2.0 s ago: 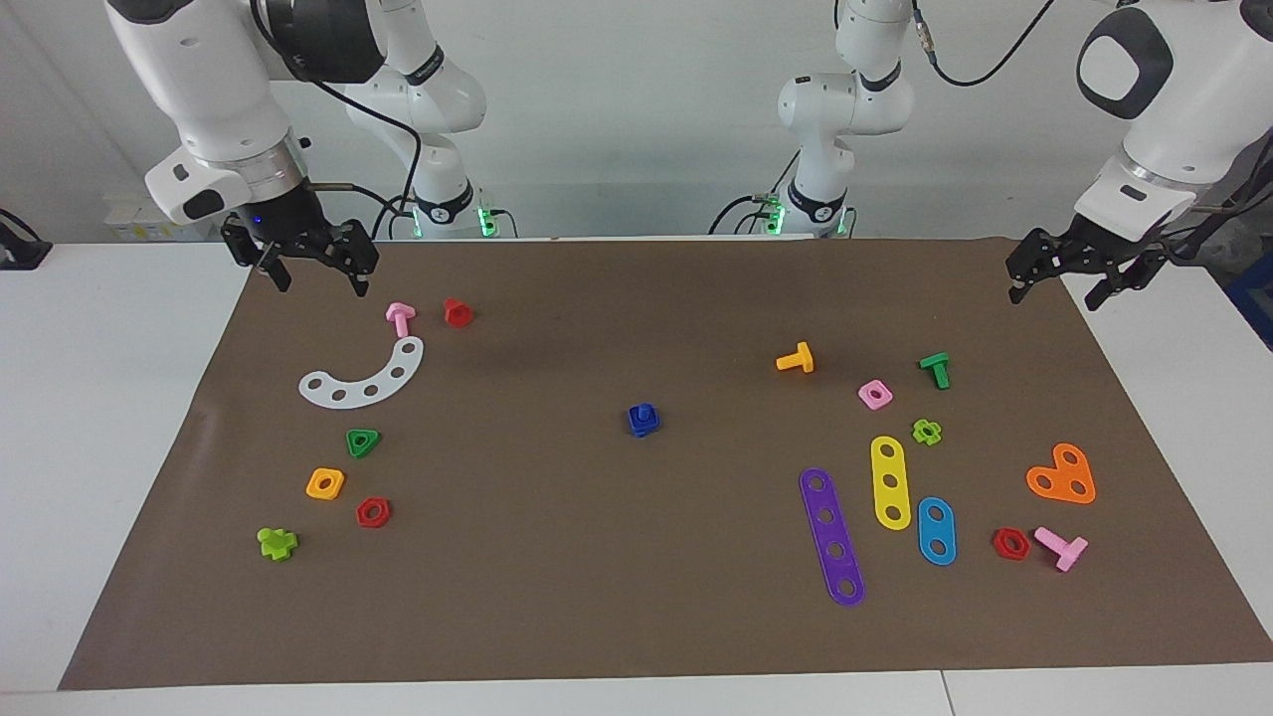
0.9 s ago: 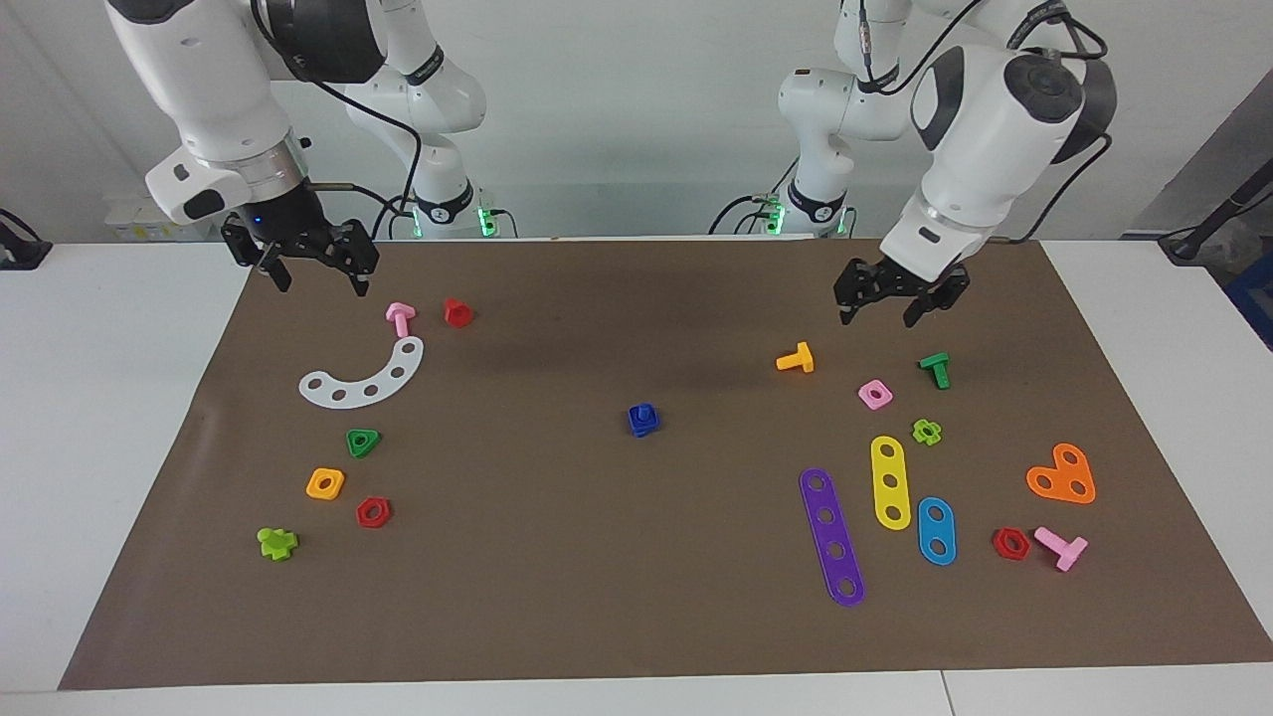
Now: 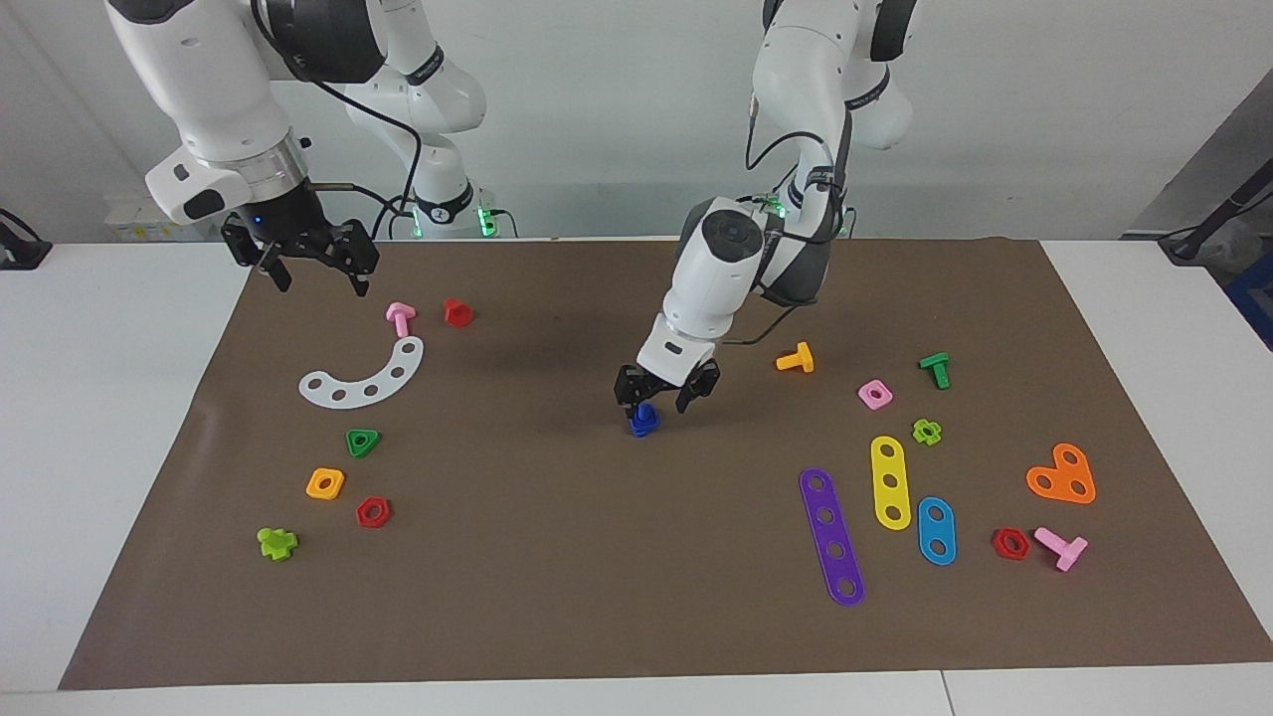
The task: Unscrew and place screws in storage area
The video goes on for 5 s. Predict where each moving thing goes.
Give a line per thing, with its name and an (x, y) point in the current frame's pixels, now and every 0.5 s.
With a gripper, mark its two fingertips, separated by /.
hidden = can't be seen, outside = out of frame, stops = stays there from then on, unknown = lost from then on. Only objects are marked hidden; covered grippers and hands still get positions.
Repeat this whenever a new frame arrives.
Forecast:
blue square nut: (642, 416) (643, 416) (645, 413) (648, 411) (666, 416) (728, 431) hidden hidden (824, 416) stops
robot's left gripper: (630, 414)/(676, 409) (624, 422)/(663, 419) (629, 422)/(661, 419) (628, 420)/(654, 418) (642, 418)/(668, 415) (713, 437)/(741, 434) (781, 431)/(808, 434) (811, 415)/(842, 420) (820, 410)/(874, 419) (919, 356)/(976, 364) (989, 288)/(1054, 292)
robot's right gripper: (288, 285)/(360, 290) (288, 285)/(360, 290) (288, 285)/(360, 290) (288, 285)/(360, 290) (288, 285)/(360, 290) (299, 295)/(370, 299) (452, 347)/(516, 351) (571, 393)/(626, 395) (614, 420)/(662, 420) (632, 423)/(670, 422) (635, 421)/(666, 420)

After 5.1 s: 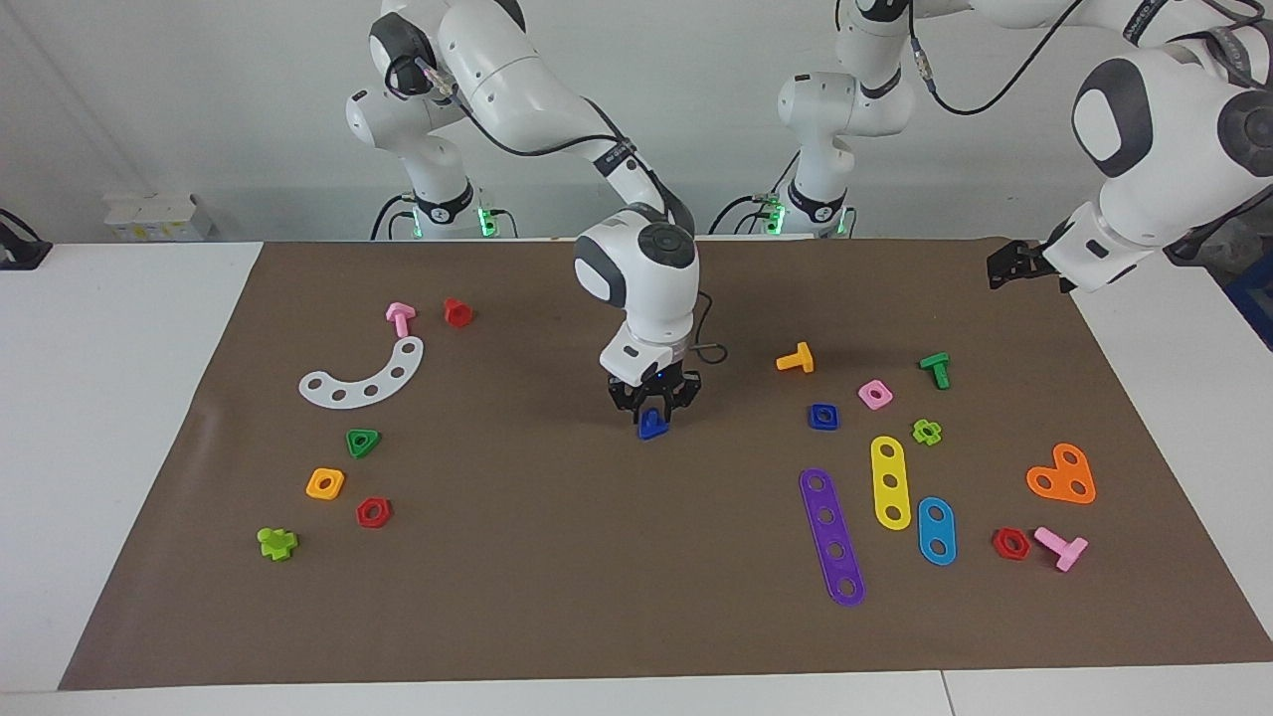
blue triangular-head screw: (652, 424) (643, 428) (546, 424) (468, 428) (419, 438) stops
robot's left gripper: (997, 282)/(1063, 285) (1034, 257)/(1100, 255) (1042, 277)/(1108, 273) (1014, 289)/(1083, 288) (1008, 292)/(1079, 293) (1006, 294)/(1076, 293) (975, 290)/(1043, 290) (954, 286)/(1021, 285) stops
robot's right gripper: (635, 420)/(666, 419) (639, 424)/(650, 423) (528, 419)/(539, 420) (449, 422)/(461, 424) (412, 437)/(423, 438) (400, 439)/(435, 442) (337, 404)/(399, 413) (302, 309)/(371, 319) (298, 275)/(367, 285) stops

